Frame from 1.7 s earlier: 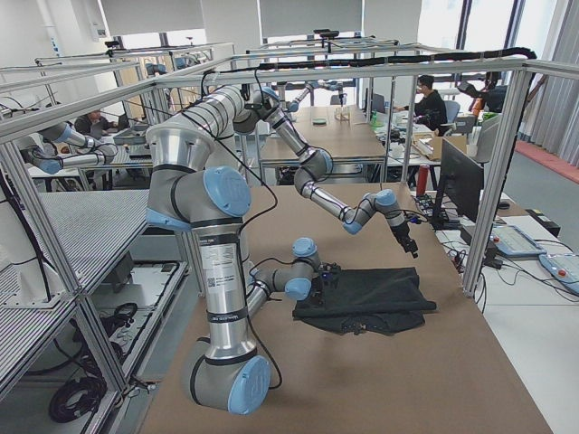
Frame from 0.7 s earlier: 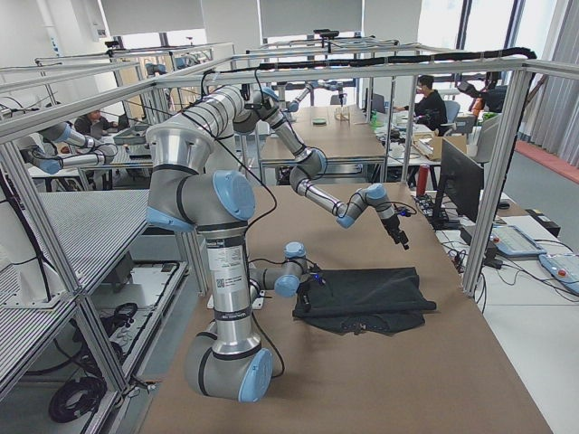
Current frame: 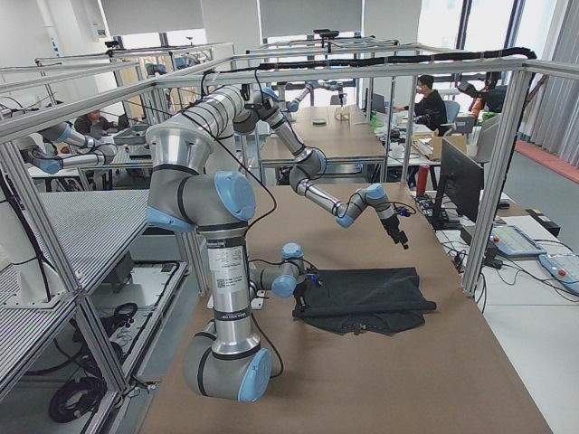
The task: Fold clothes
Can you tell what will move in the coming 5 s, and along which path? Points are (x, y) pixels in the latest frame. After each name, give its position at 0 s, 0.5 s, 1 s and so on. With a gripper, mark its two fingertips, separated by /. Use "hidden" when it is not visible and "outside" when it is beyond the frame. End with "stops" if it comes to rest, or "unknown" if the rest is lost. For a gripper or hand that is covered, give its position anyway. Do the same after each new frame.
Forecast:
black garment: (364, 299) (364, 299) (364, 299) (359, 302) (354, 304) stops
left gripper: (301, 314)/(303, 310) (304, 313)/(305, 310) (306, 312)/(307, 310) (299, 316)/(300, 314) (291, 320)/(292, 318) (296, 322)/(297, 321) (315, 323)/(316, 322) (325, 324)/(326, 322) (330, 325)/(331, 323) (337, 325)/(338, 323) (345, 325)/(346, 323)

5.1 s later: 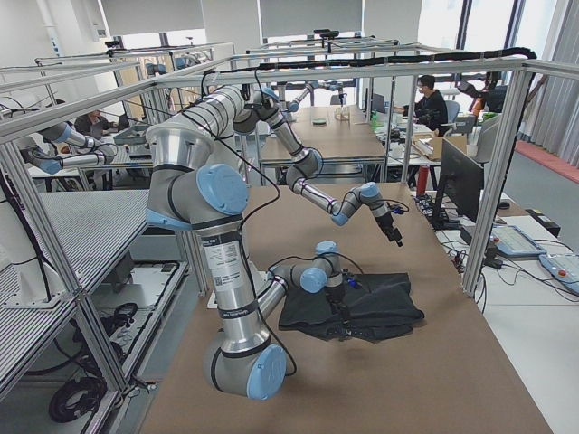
left gripper: (346, 325)/(347, 323) (354, 328)/(355, 326) (362, 332)/(363, 330) (370, 335)/(371, 333) (377, 332)/(378, 330) (384, 328)/(385, 326) (391, 323)/(392, 322) (404, 339)/(406, 337) (399, 325)/(401, 321) (354, 311)/(358, 310) (322, 312)/(327, 312)

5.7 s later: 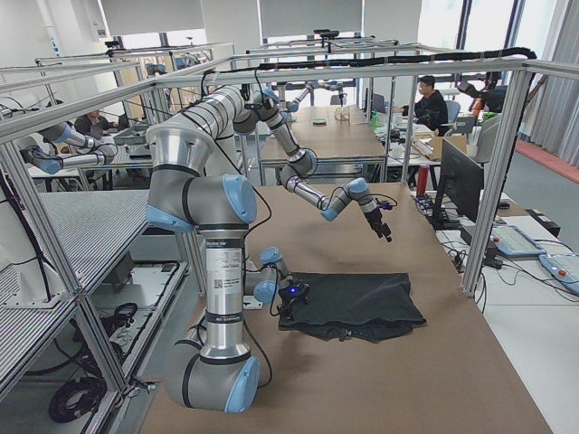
left gripper: (285, 320)/(292, 319) (282, 322)/(290, 320) (280, 324)/(288, 321) (281, 325)/(287, 323) (283, 324)/(287, 323) (284, 318)/(288, 317) (285, 312)/(288, 311) stops
right gripper: (388, 242)/(392, 241) (387, 243)/(391, 241) (386, 243)/(389, 241) (385, 243)/(389, 241) (383, 243)/(387, 242) (372, 245)/(379, 244) (360, 246)/(370, 246) (339, 251)/(350, 252) (300, 262)/(310, 264) (292, 269)/(300, 269) (288, 273)/(294, 272)

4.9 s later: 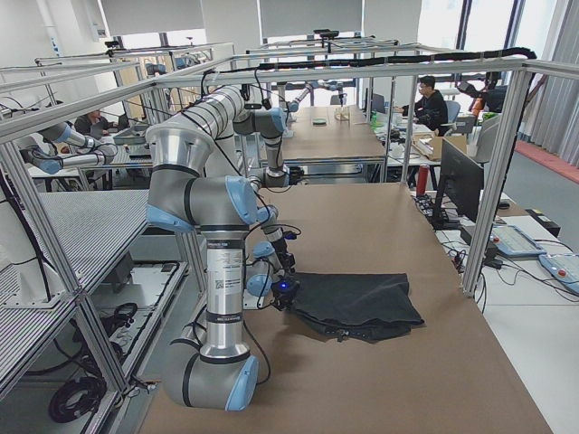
black garment: (353, 305) (353, 304) (353, 304) (352, 303) (350, 301) (360, 301) (370, 302) (375, 304) (379, 306) stops
left gripper: (286, 309)/(289, 308) (286, 309)/(289, 308) (286, 309)/(289, 308) (287, 308)/(289, 307) (290, 300)/(293, 299) (324, 296)/(327, 295) (359, 292)/(362, 291) (386, 300)/(390, 299) (412, 311)/(416, 309) outside outside
right gripper: (288, 274)/(294, 272) (287, 272)/(292, 271) (287, 271)/(291, 270) (287, 268)/(289, 267) (286, 257)/(289, 256) (321, 255)/(324, 254) (358, 253)/(360, 253) (375, 258)/(379, 257) (389, 264)/(395, 263) (385, 244)/(390, 243) (372, 213)/(377, 213)

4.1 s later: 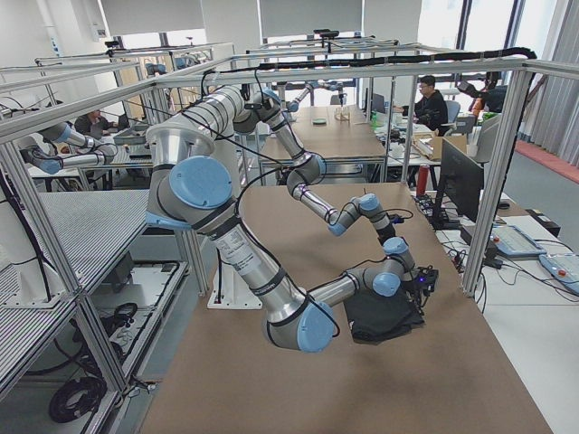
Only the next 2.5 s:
right gripper: (394, 266)/(400, 265) (381, 235)/(386, 234) (369, 204)/(373, 204) (356, 181)/(360, 181) (344, 170)/(348, 171) (337, 165)/(342, 165)

